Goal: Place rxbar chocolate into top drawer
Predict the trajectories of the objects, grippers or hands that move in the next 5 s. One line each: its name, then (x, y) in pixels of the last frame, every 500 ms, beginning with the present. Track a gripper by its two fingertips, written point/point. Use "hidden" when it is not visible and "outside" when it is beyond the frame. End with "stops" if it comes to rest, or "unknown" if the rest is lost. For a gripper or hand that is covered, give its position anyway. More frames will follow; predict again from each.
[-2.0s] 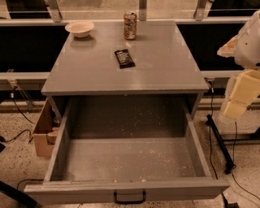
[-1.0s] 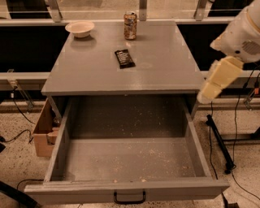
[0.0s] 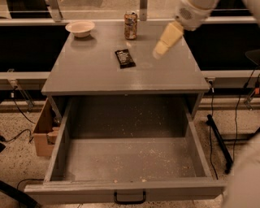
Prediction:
robot gripper: (156, 56)/(183, 22) (149, 52)/(181, 22) (138, 50)/(178, 28) (124, 47)/(165, 31) (113, 49)/(154, 35) (112, 58)/(150, 46) (112, 66)/(147, 57) (112, 66)/(144, 58) (116, 65)/(138, 60) (118, 65)/(138, 60) (121, 64)/(139, 60)

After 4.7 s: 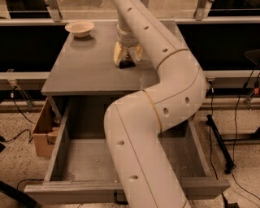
black chocolate rxbar: (125, 59) (127, 58) (127, 58) (133, 41) (141, 29) (154, 28) (167, 29) (179, 27) (186, 26) (189, 48) (179, 98)
robot gripper: (118, 65)/(139, 61) (122, 64)/(139, 60) (123, 64)/(138, 60) (132, 45)/(145, 41) (141, 31)/(151, 28) (155, 30)/(165, 28) (170, 32)/(178, 29) (184, 31)/(190, 27) (195, 34)/(200, 28) (200, 57)/(204, 51) (190, 105)/(193, 99)

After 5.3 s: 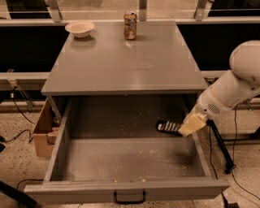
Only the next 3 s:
black chocolate rxbar: (171, 128) (164, 136) (162, 139) (163, 141) (169, 149) (174, 156) (175, 159)
robot gripper: (181, 133)/(183, 128) (175, 140)/(177, 135) (173, 143)/(175, 137) (173, 145)/(176, 135) (173, 148)/(178, 128) (173, 151)/(180, 121) (175, 150)/(182, 115)

